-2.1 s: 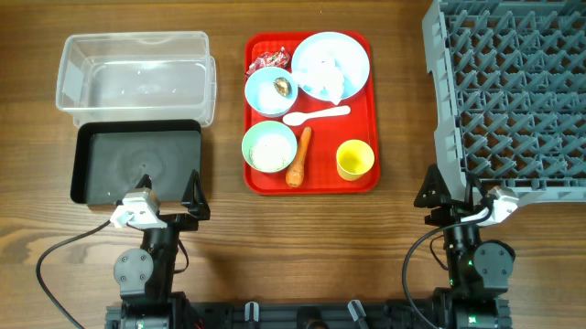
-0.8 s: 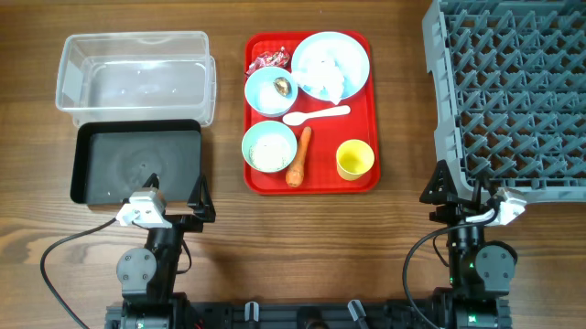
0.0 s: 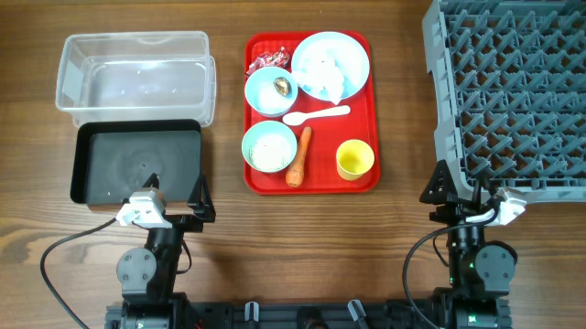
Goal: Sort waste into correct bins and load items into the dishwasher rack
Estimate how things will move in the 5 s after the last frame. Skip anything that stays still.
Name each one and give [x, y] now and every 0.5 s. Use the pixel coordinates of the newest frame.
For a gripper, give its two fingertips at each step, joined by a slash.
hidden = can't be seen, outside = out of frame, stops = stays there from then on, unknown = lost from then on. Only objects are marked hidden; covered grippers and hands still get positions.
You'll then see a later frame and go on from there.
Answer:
robot's left gripper: [156, 175]/[200, 173] [156, 175]/[200, 173] [156, 174]/[200, 172] [158, 174]/[202, 173] [143, 160]/[192, 158] [145, 105]/[196, 100] [243, 80]/[289, 93] [276, 110]/[316, 121] [285, 136]/[306, 137] [277, 140]/[294, 140] [276, 141]/[294, 140]
robot's right gripper: [441, 161]/[478, 172] [441, 161]/[478, 172] [441, 161]/[478, 172] [447, 157]/[480, 168] [448, 154]/[494, 155] [437, 109]/[489, 106] [420, 84]/[466, 87] [414, 93]/[458, 99] [413, 97]/[457, 103] stops

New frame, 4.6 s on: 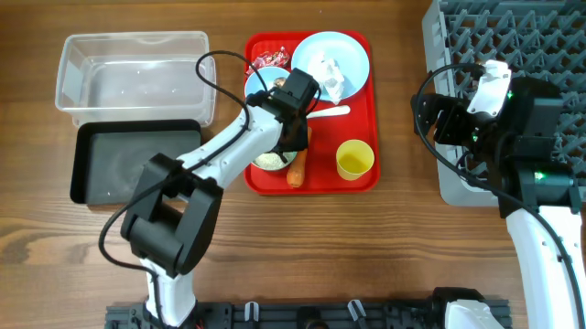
green bowl: [271, 146] [273, 145] [273, 145] [271, 147] [270, 149] [262, 150] [253, 152] [215, 149] [177, 146] [160, 147] [143, 147]
white rice: [270, 154] [272, 153] [273, 153] [271, 155] [269, 158] [261, 159] [253, 160] [215, 156] [178, 153] [157, 155] [136, 157]
carrot: [299, 159] [301, 159] [302, 159] [299, 159] [297, 159] [291, 159] [284, 160] stops
yellow cup: [354, 160] [354, 160] [354, 160] [353, 160] [353, 161] [348, 163] [342, 165] stops
robot's left gripper: [277, 142]/[293, 141] [275, 140]/[295, 139] [277, 129]/[300, 128] [285, 133]/[295, 133] [286, 143]/[294, 143] [289, 146]/[289, 146] [274, 144]/[274, 144] [254, 134]/[255, 134] [197, 128]/[197, 128] [155, 131]/[155, 131] [144, 134]/[144, 134]

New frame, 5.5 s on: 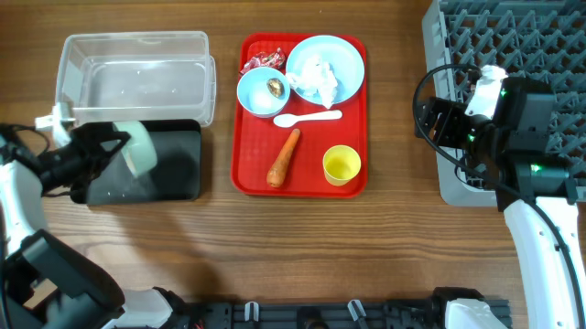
green bowl: [136, 147] [130, 144] [130, 143] [132, 144] [134, 146] [131, 149] [134, 149] [179, 118] [222, 112] [251, 134] [258, 141]
white rice: [131, 161] [121, 175] [122, 178] [125, 179] [125, 179] [125, 179] [125, 179] [127, 176] [128, 173] stops
robot's left gripper: [129, 135]/[129, 135] [111, 130]/[111, 130] [116, 141]/[116, 141] [113, 136]/[113, 136] [114, 137]/[114, 137] [108, 140]/[108, 140] [108, 142]/[108, 142] [158, 102]/[158, 102] [262, 114]/[262, 114] [278, 132]/[278, 132] [274, 135]/[306, 141]

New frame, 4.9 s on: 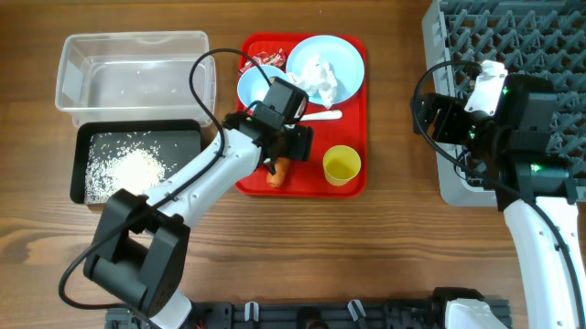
small blue bowl: [264, 90] [264, 90] [264, 90] [262, 88] [261, 87] [260, 86] hidden [167, 141] [151, 146] [140, 148] [141, 144]
brown food scrap: hidden hidden hidden hidden hidden hidden hidden [160, 150] [141, 158] [120, 172] [117, 176]
robot's left gripper: [276, 136]/[307, 142] [272, 72]/[308, 79] [277, 91]/[302, 102] [282, 104]/[293, 109] [288, 100]/[288, 100] [284, 86]/[284, 86] [237, 117]/[237, 117] [185, 124]/[185, 124] [157, 133]/[157, 133] [134, 136]/[134, 136] [139, 133]/[139, 133]
robot's right gripper: [412, 100]/[455, 108] [412, 101]/[455, 108] [411, 104]/[454, 112] [411, 106]/[454, 114] [412, 106]/[455, 114] [412, 106]/[456, 114] [415, 108]/[460, 117] stops

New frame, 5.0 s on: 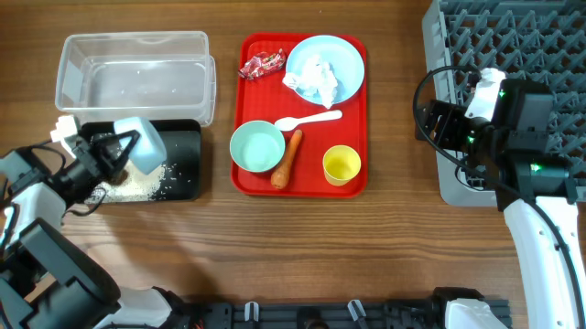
small blue bowl: [141, 144] [190, 120] [239, 95] [258, 89] [261, 92] [264, 94] [264, 95] [264, 95] [262, 96] [260, 104] [260, 104]
robot's left gripper: [139, 133]/[139, 133] [224, 75]/[224, 75] [297, 86]/[297, 86] [281, 94]/[285, 96] [270, 92]/[295, 102] [278, 39]/[317, 54] [239, 3]/[278, 10] [253, 38]/[287, 45] [254, 61]/[288, 69] [264, 68]/[279, 71] [271, 69]/[283, 72]

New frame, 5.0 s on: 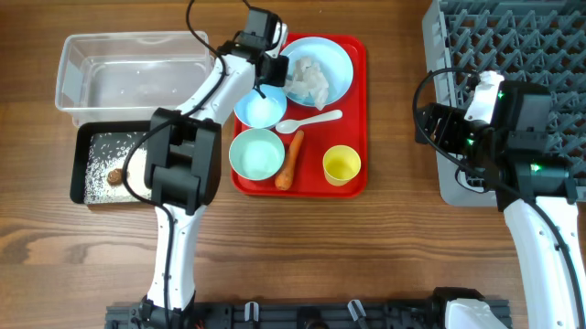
crumpled white napkin: [307, 81] [310, 84] [310, 84] [310, 84] [310, 84] [317, 64] [259, 68] [187, 79] [164, 90] [155, 93] [142, 92]
robot's left gripper: [271, 69]/[283, 72] [291, 61]/[308, 66] [296, 62]/[326, 74] [301, 72]/[324, 81] [310, 84]/[312, 85] [313, 76]/[313, 76] [258, 42]/[258, 42] [154, 71]/[154, 71] [142, 83]/[181, 68] [170, 72]/[209, 59] [186, 55]/[228, 49]

